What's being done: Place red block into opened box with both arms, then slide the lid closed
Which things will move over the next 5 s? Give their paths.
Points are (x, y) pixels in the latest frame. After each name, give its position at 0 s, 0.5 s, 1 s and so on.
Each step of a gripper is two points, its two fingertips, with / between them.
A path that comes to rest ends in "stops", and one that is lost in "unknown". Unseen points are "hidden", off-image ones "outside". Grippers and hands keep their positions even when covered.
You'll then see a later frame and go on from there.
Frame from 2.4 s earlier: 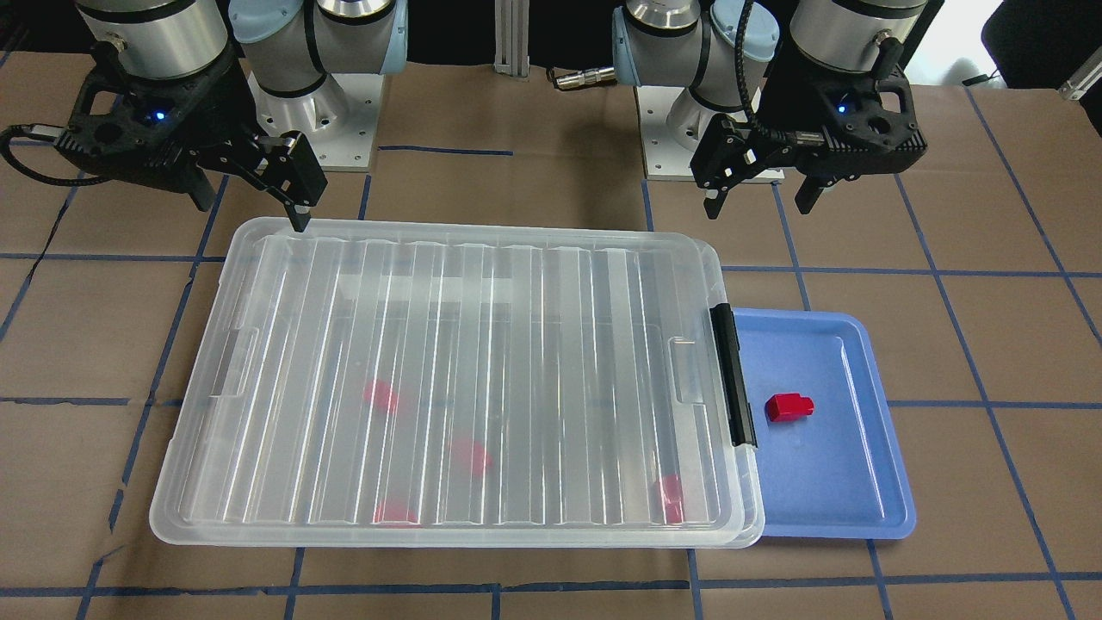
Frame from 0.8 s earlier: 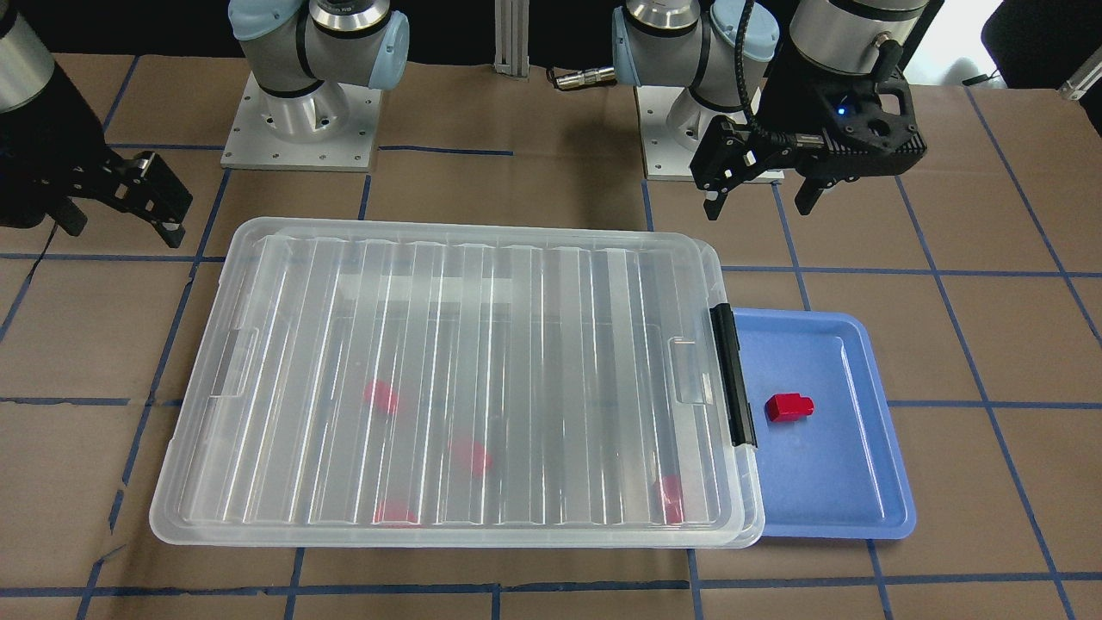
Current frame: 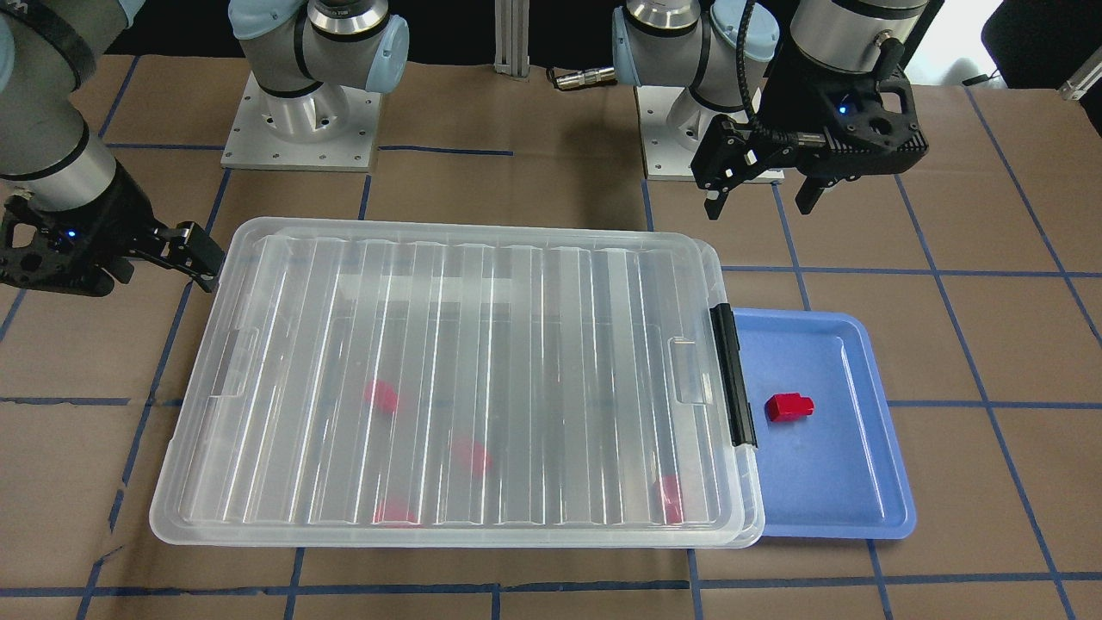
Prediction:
clear plastic lid: (463, 379) (463, 379) (463, 379) (452, 378) (417, 377) (379, 375) (332, 372) (296, 370) (289, 370) (282, 369) (277, 369)
robot's left gripper: (796, 209)/(713, 213) (797, 209)/(713, 214) (796, 210)/(713, 214) (796, 211)/(713, 216) (795, 211)/(712, 216) (795, 210)/(712, 214) (804, 209)/(718, 208) (832, 228)/(744, 208) (869, 278)/(796, 233) (860, 339)/(818, 278) (833, 400)/(810, 337)
robot's right gripper: (209, 285)/(132, 276) (225, 303)/(150, 296) (231, 315)/(157, 311) (220, 326)/(143, 325) (191, 326)/(110, 324) (146, 323)/(64, 320) (101, 314)/(16, 314) (63, 307)/outside (53, 306)/outside (41, 307)/outside (22, 285)/outside

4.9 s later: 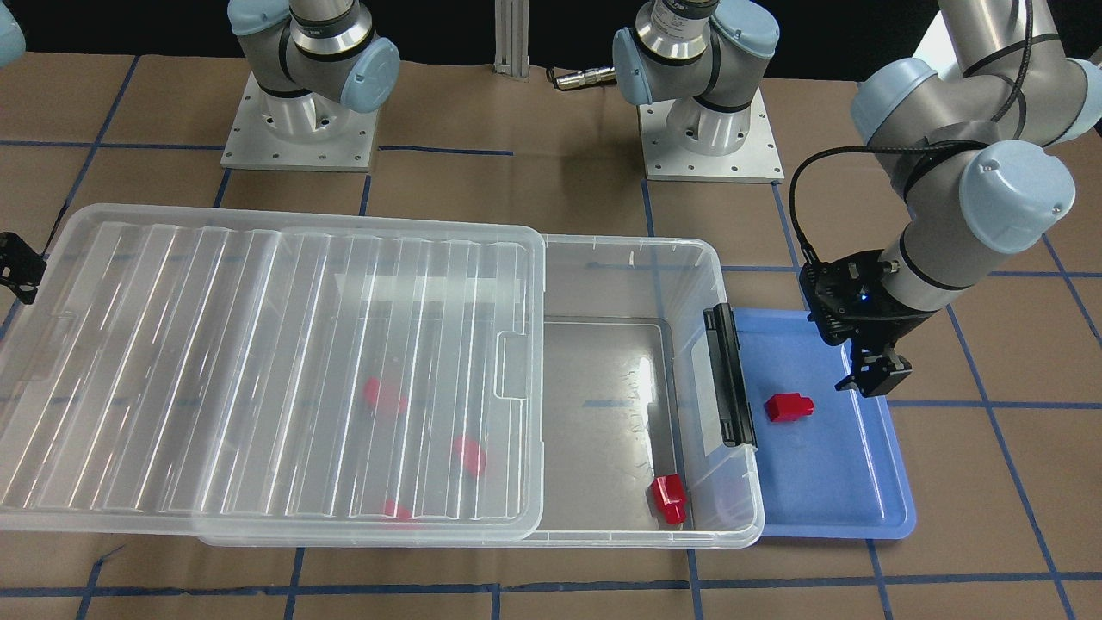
red block: (789, 406) (789, 406) (789, 406) (791, 406) (800, 406) (776, 368) (736, 350) (661, 388) (629, 406) (625, 411) (620, 416)
robot's left gripper: (839, 385)/(813, 322) (817, 435)/(800, 374) (801, 448)/(788, 389) (786, 436)/(779, 399) (797, 422)/(792, 399) (804, 379)/(796, 354) (732, 361)/(725, 335) (645, 405)/(640, 379) (616, 428)/(613, 405) (616, 438)/(609, 385) (637, 385)/(625, 318)
robot's right gripper: (26, 295)/outside (35, 239)/outside (127, 187)/(36, 172) (263, 172)/(175, 156) (305, 179)/(217, 164) (307, 208)/(219, 193) (307, 214)/(220, 198) (308, 211)/(221, 195) (307, 211)/(221, 195) (308, 214)/(221, 199) (276, 218)/(189, 201)

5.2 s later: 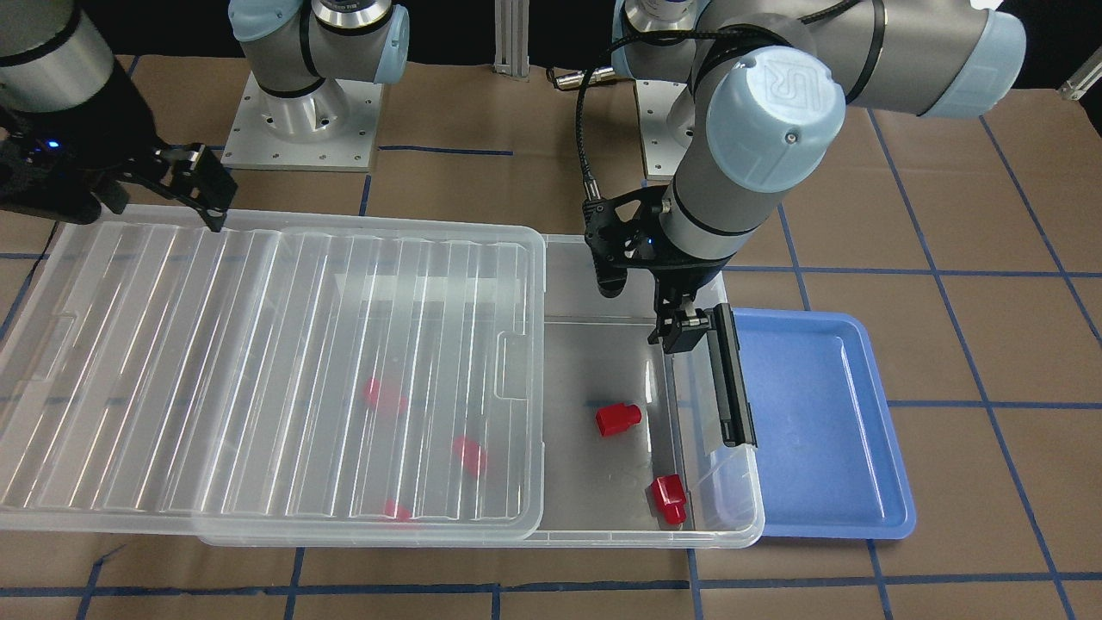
clear plastic lid: (277, 369) (277, 369) (277, 369) (280, 369) (289, 369) (298, 370) (324, 372) (359, 374) (393, 375) (418, 375) (444, 374)
robot's left gripper: (654, 341)/(637, 270) (713, 277)/(663, 212) (768, 258)/(683, 221) (785, 239)/(696, 230) (798, 219)/(715, 217) (808, 213)/(724, 212) stops
robot's right gripper: (217, 222)/(127, 205) (43, 227)/outside outside outside (6, 309)/outside (45, 308)/outside (79, 313)/(12, 306) (109, 316)/(38, 312) (143, 320)/(70, 318) (177, 314)/(105, 313) (198, 308)/(128, 305)

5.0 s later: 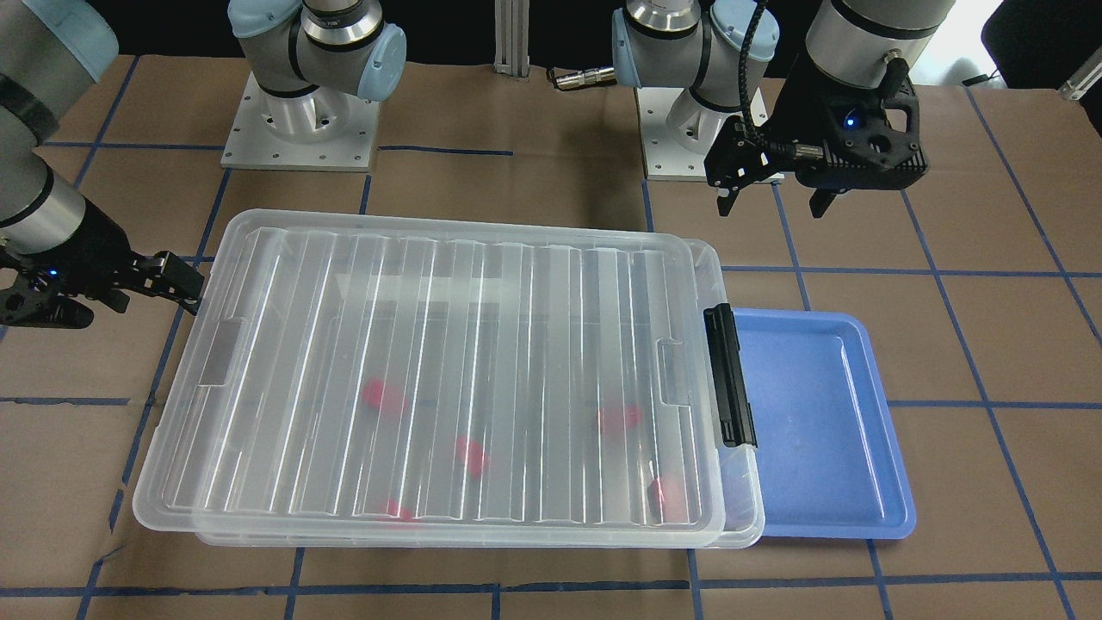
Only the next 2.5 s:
robot's right gripper: (199, 308)/(129, 305) (209, 310)/(137, 309) (169, 289)/(87, 287) (214, 226)/(126, 220) (295, 191)/(206, 181) (306, 191)/(217, 181)

